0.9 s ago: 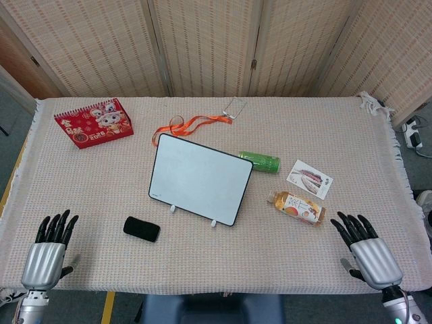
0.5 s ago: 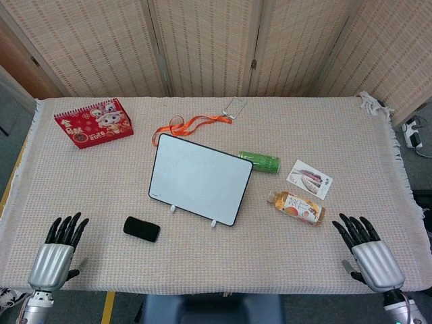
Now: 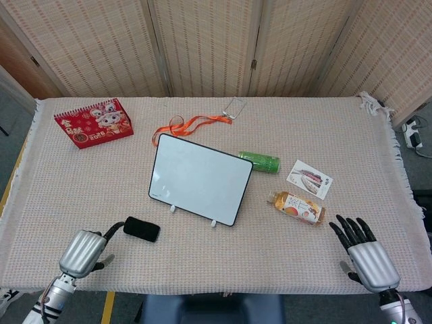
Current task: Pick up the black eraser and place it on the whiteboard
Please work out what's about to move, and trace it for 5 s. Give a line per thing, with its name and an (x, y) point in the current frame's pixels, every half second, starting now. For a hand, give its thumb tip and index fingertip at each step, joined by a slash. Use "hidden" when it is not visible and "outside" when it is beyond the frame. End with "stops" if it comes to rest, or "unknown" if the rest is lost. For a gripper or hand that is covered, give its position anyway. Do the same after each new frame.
black eraser: (142, 229) (142, 229) (142, 229) (142, 229) (144, 227) (160, 207) (178, 190) (186, 182) stops
left robot hand: (103, 266)/(124, 223) (119, 250)/(135, 217) (128, 246)/(144, 217) (132, 243)/(145, 218) (134, 238)/(146, 215) (151, 221)/(160, 196) (169, 205)/(176, 180) (178, 195)/(185, 171) (180, 196)/(187, 172) (180, 198)/(191, 162) (177, 202)/(188, 163)
right robot hand: (348, 274)/(330, 223) (350, 273)/(332, 222) (351, 274)/(333, 222) (351, 274)/(333, 222) (351, 274)/(333, 222) (352, 275)/(333, 223) (353, 276)/(335, 223) (356, 277)/(337, 223) stops

